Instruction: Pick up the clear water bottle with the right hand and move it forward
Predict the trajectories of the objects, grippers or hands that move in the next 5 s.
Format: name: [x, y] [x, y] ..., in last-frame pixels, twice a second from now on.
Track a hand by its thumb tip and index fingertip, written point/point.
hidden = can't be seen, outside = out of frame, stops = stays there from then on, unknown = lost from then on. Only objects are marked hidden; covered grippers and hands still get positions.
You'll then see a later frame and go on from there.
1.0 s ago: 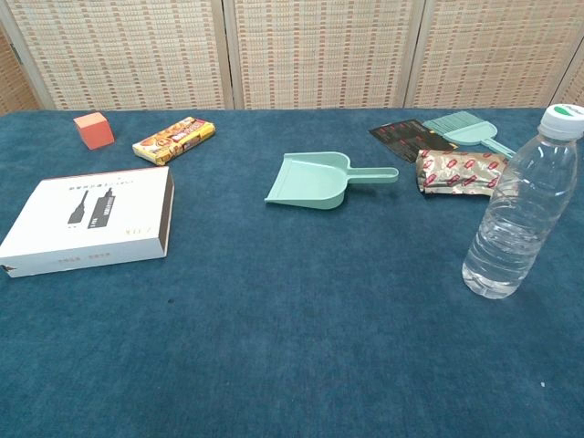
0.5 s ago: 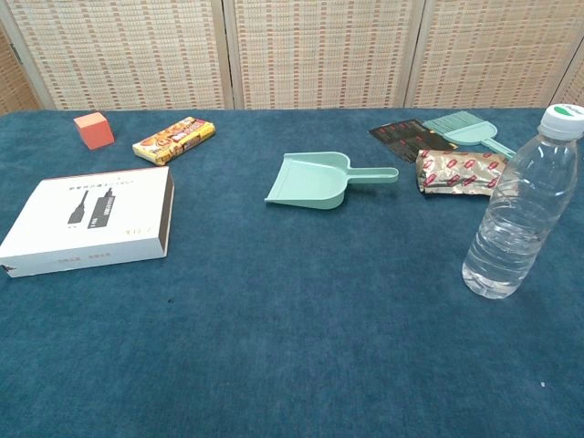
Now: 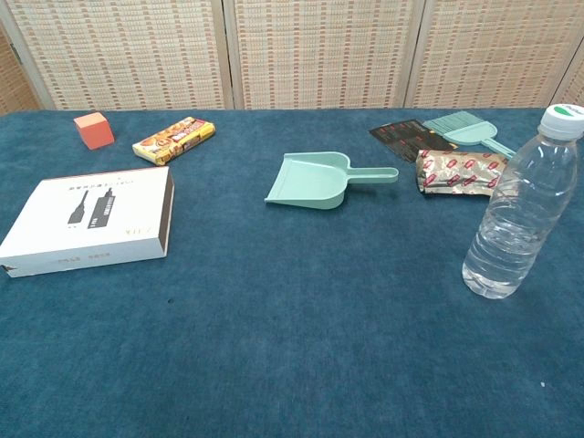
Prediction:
clear water bottle: [522, 208] [522, 208] [515, 206] [545, 176] [565, 111] [515, 148] [541, 154] [559, 159] [550, 161] [545, 143] [565, 130]
right hand: outside [582, 228]/[577, 161] [519, 235]/[474, 146] [523, 188]/[516, 156] [539, 127]/[538, 91] [522, 125]/[500, 118] [529, 156]/[518, 132] [534, 178]/[531, 143] [530, 169]/[525, 139] [531, 144]/[525, 115] [556, 124]/[552, 96]

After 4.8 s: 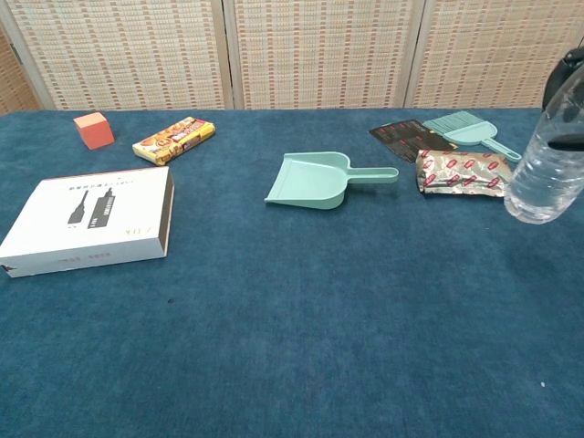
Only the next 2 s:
clear water bottle: [564, 141] [566, 114] [582, 161] [582, 173] [582, 183]
right hand: [547, 143]/[544, 111] [569, 95]/[564, 72] outside outside outside

